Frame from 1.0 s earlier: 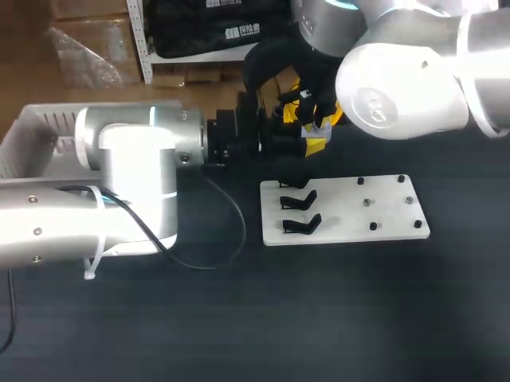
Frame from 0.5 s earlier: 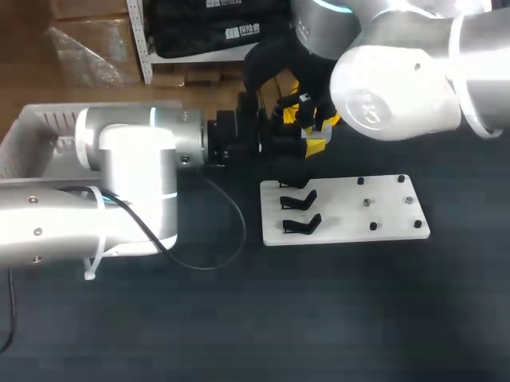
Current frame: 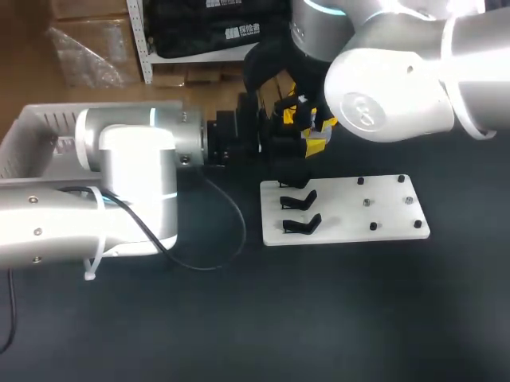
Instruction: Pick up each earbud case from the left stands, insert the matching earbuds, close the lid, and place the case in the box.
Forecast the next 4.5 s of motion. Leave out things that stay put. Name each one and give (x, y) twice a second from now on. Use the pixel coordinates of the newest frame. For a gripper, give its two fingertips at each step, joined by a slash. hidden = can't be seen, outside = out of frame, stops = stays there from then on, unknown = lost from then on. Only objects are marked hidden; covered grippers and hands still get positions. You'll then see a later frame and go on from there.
lavender earbud case: (316, 129) (316, 127) (316, 127) (316, 127) (316, 128) (314, 127) (288, 110) (199, 84) (134, 104) (133, 128)
robot's left gripper: (321, 133)/(324, 142) (322, 132)/(324, 140) (322, 132)/(324, 141) (321, 132)/(324, 141) (321, 132)/(324, 141) (321, 132)/(324, 141) (300, 109)/(302, 119) (191, 79)/(195, 88) (128, 101)/(132, 110) (136, 132)/(140, 140)
robot's right gripper: (309, 133)/(319, 129) (304, 132)/(320, 125) (305, 112)/(322, 106) (313, 101)/(330, 98) (313, 113)/(331, 110) (320, 116)/(341, 113) (344, 106)/(392, 112) (345, 129)/(397, 137) (338, 144)/(390, 150) (329, 147)/(381, 150)

